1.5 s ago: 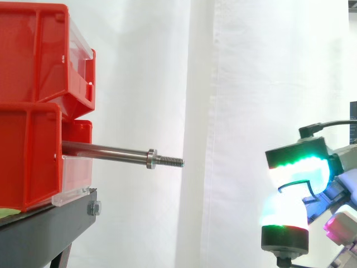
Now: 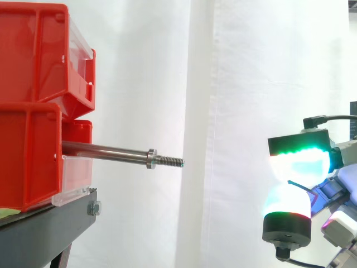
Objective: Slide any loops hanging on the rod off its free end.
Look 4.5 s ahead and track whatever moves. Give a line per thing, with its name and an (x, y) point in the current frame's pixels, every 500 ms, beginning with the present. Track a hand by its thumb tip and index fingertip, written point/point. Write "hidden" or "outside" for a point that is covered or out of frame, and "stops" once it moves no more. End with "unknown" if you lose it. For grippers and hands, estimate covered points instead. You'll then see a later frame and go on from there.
black Allen key: (306, 192) (307, 184) (296, 162) (272, 126) (258, 105) stops
robot hand with glowing fingertips: (301, 185)/(288, 186) (302, 178)/(289, 178) (293, 156)/(279, 155) (271, 118)/(256, 114) (258, 95)/(243, 89) stops

